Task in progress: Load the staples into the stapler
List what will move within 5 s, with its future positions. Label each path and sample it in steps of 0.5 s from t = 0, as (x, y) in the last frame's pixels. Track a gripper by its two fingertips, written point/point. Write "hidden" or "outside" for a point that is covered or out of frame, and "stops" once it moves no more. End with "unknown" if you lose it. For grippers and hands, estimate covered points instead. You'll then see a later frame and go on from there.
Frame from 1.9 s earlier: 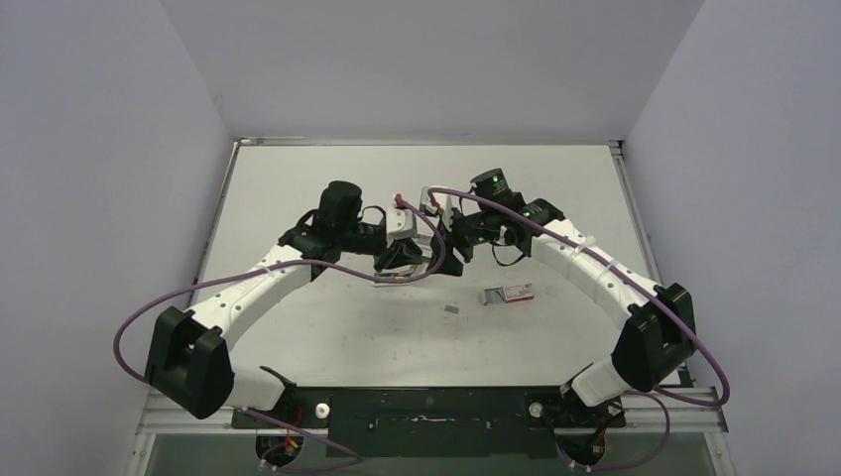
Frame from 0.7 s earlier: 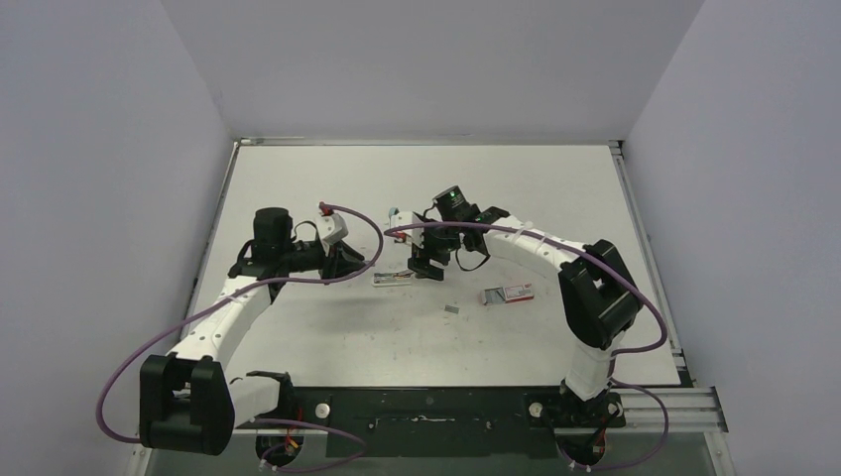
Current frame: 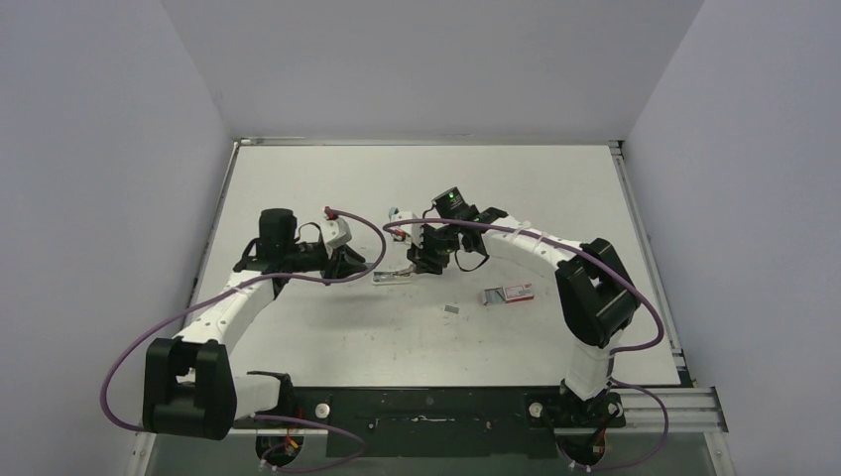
white stapler: (398, 274) (403, 288) (412, 297) (418, 302) stops
robot's left gripper: (366, 261)/(367, 266) (370, 260)/(371, 265) (392, 272)/(393, 277) (400, 276)/(400, 280) (401, 276)/(400, 281) (407, 279)/(406, 284) (408, 288)/(406, 293) stops
robot's right gripper: (415, 270)/(416, 258) (421, 286)/(424, 274) (434, 302)/(439, 291) (432, 306)/(441, 289) (429, 315)/(439, 285) (447, 286)/(457, 254) stops

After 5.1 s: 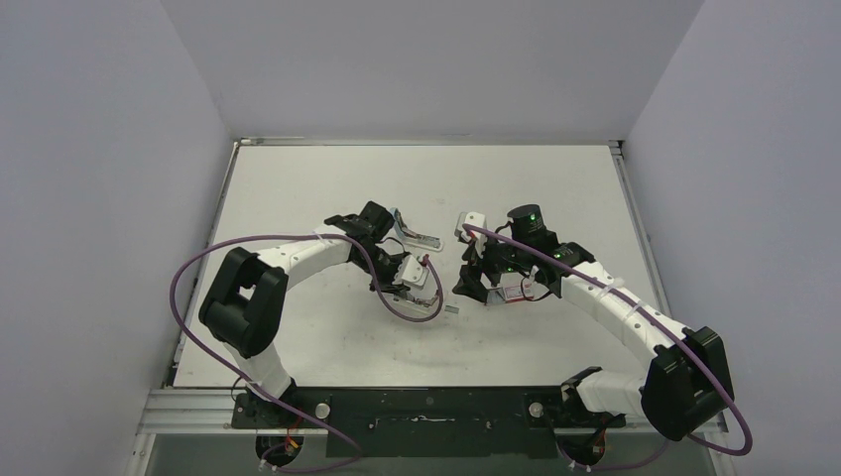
robot's right gripper: (453, 289)/(462, 258) (453, 289)/(462, 258) (454, 290)/(462, 258) (454, 290)/(462, 258) (454, 290)/(462, 258) (454, 290)/(462, 259) (454, 290)/(462, 259) (454, 290)/(462, 259) (453, 271)/(469, 246) (435, 296)/(448, 275) (433, 299)/(447, 278)

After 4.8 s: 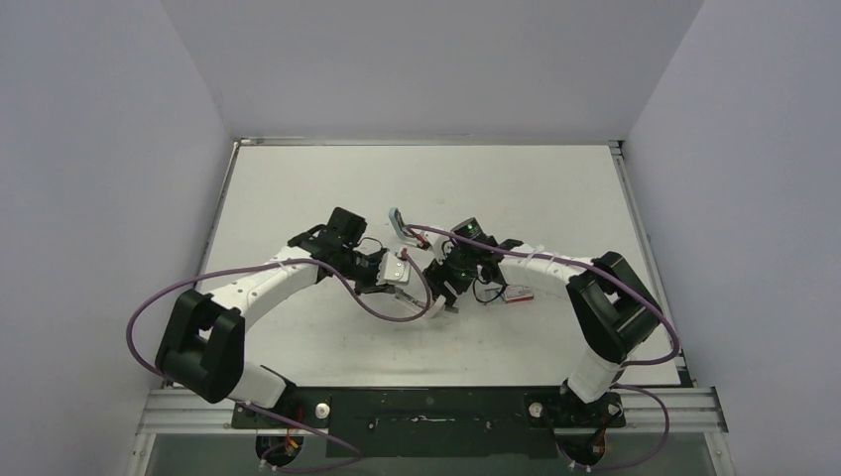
robot's right gripper: (434, 299)/(447, 278) (433, 302)/(447, 281) (434, 300)/(449, 281) (451, 278)/(468, 262) stops

